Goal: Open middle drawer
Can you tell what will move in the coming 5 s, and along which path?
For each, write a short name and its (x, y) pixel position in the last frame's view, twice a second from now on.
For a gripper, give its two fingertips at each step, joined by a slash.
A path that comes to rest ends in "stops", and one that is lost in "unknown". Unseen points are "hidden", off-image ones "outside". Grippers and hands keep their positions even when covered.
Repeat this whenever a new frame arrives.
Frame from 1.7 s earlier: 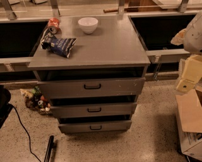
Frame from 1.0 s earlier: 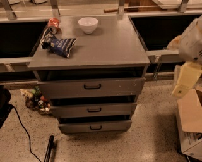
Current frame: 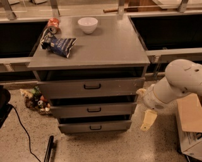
robot gripper: (137, 92)/(143, 129) (135, 92)/(142, 130) (127, 97)/(134, 132) (117, 104)/(124, 139) (110, 107)/(116, 140) (107, 107)/(113, 138) (110, 104)/(116, 134) (112, 101)/(118, 130) (111, 99)/(117, 127) (110, 102)/(114, 123) (110, 104)/(111, 120)

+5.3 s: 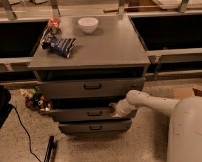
grey drawer with black handle: (94, 110) (94, 111) (94, 112) (94, 112) (94, 112) (94, 112) (94, 112) (94, 116) (94, 120) stops
robot gripper: (110, 105)/(111, 115) (110, 107)/(111, 115) (110, 108)/(111, 115) (110, 107)/(112, 118) (110, 103)/(116, 127) (110, 104)/(118, 131) (110, 109)/(117, 135) (111, 115)/(115, 133) (112, 124)/(114, 129) (113, 125)/(114, 130) (113, 126)/(114, 131)

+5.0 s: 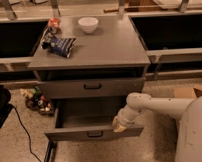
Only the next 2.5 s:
robot gripper: (113, 126)/(114, 131) (113, 129)/(114, 134) (112, 130)/(114, 136) (112, 131)/(114, 137) (112, 131)/(114, 137) (111, 125)/(121, 149)

